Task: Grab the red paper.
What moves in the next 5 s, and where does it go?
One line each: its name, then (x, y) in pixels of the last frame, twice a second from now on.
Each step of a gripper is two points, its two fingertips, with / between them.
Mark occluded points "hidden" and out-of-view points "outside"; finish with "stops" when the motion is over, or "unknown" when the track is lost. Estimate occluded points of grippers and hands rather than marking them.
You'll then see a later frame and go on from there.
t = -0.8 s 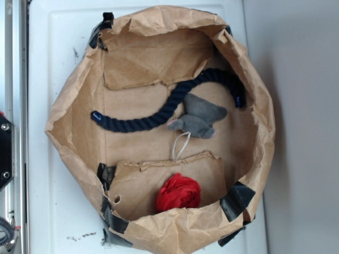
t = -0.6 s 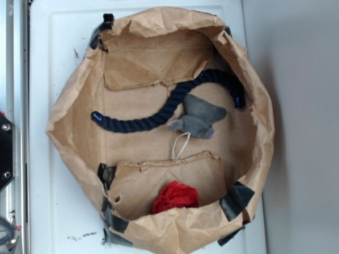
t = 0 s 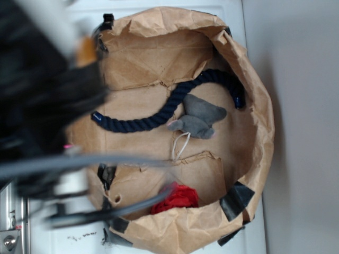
crumpled red paper: (175, 202) (175, 202) (175, 202) (175, 202) (175, 202) (175, 202) (175, 202) (173, 210) (183, 213) (188, 213) (177, 210)
black robot gripper: (50, 114)/(71, 79) (98, 119)/(122, 83) (124, 134)/(148, 98) (147, 147)/(171, 113) (152, 155)/(177, 123) (156, 156)/(181, 124) (160, 140)/(190, 108) (155, 189)/(193, 168) (164, 203)/(204, 189) (168, 204)/(203, 191) (159, 180)/(193, 164)

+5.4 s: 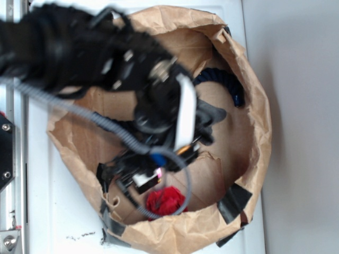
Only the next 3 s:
crumpled red paper: (166, 206) (166, 208) (166, 208) (166, 222) (162, 241) (163, 225) (194, 152)
gray plush toy: (198, 117) hidden hidden (210, 113) (207, 130) (209, 130) (216, 111)
brown paper bag: (162, 130) (162, 130) (163, 130) (168, 136) (165, 152) (160, 148) (158, 148)
dark blue rope: (171, 103) (171, 103) (171, 103) (170, 106) (169, 121) stops
white plastic bin: (144, 126) (144, 126) (144, 126) (144, 129) (142, 142) stops
black robot gripper: (151, 156)/(185, 138) (185, 129)/(220, 116) (169, 163)/(206, 151) (157, 205)/(191, 201) (148, 228)/(177, 225) (152, 210)/(173, 208) (181, 141)/(200, 134)

